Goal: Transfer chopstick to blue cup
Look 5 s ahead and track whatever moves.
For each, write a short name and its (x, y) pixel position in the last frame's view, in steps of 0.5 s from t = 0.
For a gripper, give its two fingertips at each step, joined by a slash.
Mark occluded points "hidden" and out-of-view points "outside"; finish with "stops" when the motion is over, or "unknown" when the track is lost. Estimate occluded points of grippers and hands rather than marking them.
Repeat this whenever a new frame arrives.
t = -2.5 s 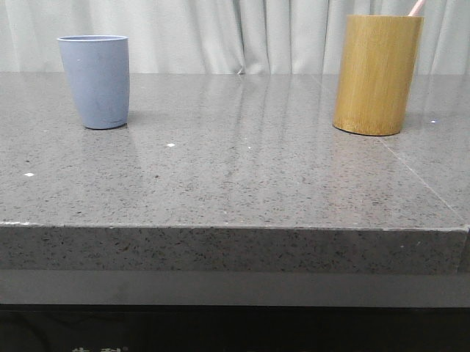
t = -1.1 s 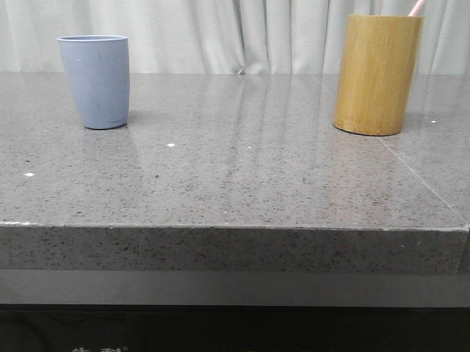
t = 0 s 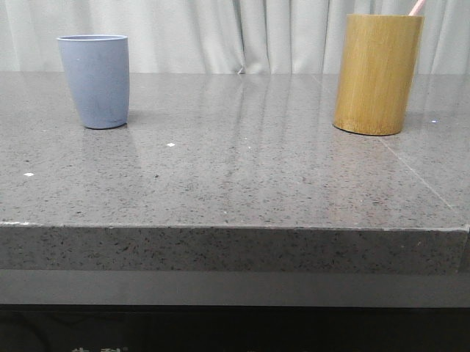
blue cup: (97, 81) (97, 81) (97, 81) (96, 80) (93, 80) (150, 51) (217, 75) (230, 84) stops
left gripper: outside outside outside (29, 35)/(68, 31) (50, 53)/(65, 50) (111, 26)/(121, 23) (180, 50)/(192, 47) outside outside outside outside

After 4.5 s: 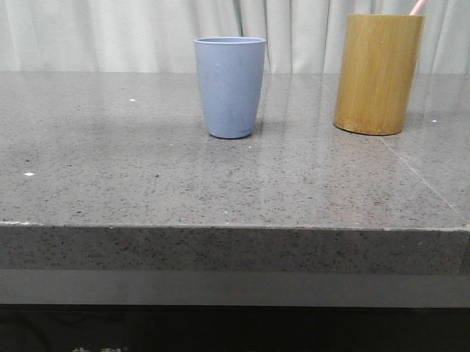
pink chopstick: (398, 36) (398, 36) (399, 33) (400, 26) hidden hidden (231, 8) (231, 28) (225, 41) stops

